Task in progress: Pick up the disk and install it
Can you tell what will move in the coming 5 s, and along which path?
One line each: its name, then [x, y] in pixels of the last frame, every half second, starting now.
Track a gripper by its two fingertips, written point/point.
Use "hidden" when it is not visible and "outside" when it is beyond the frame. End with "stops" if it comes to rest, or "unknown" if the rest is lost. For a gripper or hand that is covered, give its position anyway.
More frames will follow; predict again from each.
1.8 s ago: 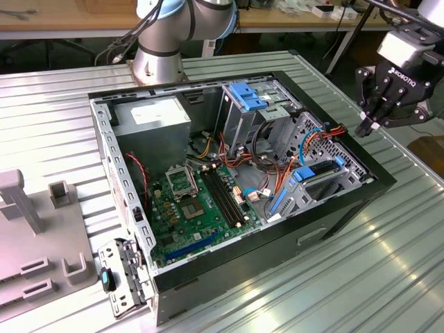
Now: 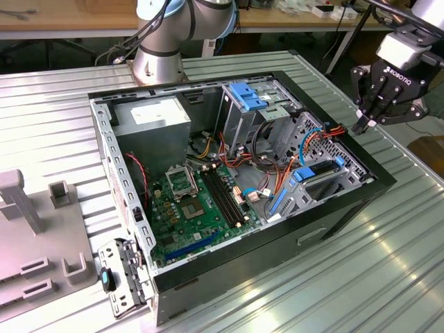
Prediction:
gripper: [360, 128]/[360, 128] [360, 128]/[360, 128] [359, 128]/[360, 128] [358, 129]/[358, 129] [356, 130]/[356, 130] [354, 131]/[354, 132] [352, 130]/[353, 131] [351, 129]/[352, 130] [351, 129]/[351, 129] [348, 127]/[355, 129] [346, 126]/[357, 128]

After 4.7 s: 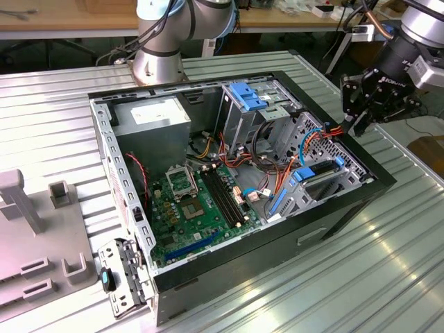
gripper: [347, 127]/[357, 129] [344, 125]/[355, 127] [342, 125]/[353, 127] [341, 126]/[355, 127] [341, 127]/[353, 127] [338, 125]/[350, 124] [338, 125]/[351, 125] [339, 129]/[352, 128] [342, 130]/[348, 130] stops

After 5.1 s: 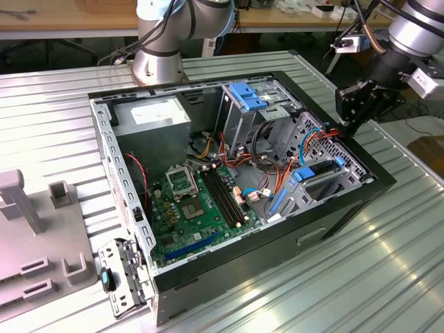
gripper: [342, 130]/[348, 130] [339, 127]/[346, 127] [340, 127]/[347, 127] [343, 121]/[351, 121] [342, 121]/[350, 121] [341, 120]/[348, 120] [339, 121]/[346, 121] stops

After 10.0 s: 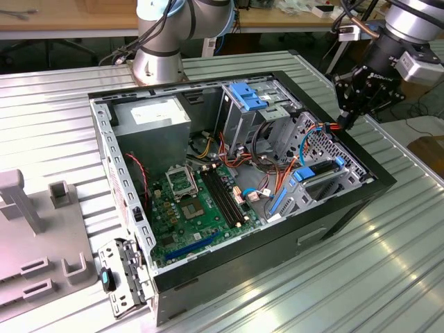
black power connector with red-orange wires: [342, 126] [340, 127] [338, 128] [337, 129] [337, 129] [336, 129] [337, 130] [338, 134] stops
gripper: [343, 122]/[346, 123] [343, 122]/[346, 123] [340, 123]/[343, 124] [338, 124]/[342, 125] [338, 124]/[341, 125] [337, 124]/[341, 125] [337, 125]/[340, 125] [340, 129]/[344, 130] [341, 130]/[345, 131] [341, 130]/[345, 131] [338, 131]/[341, 132]

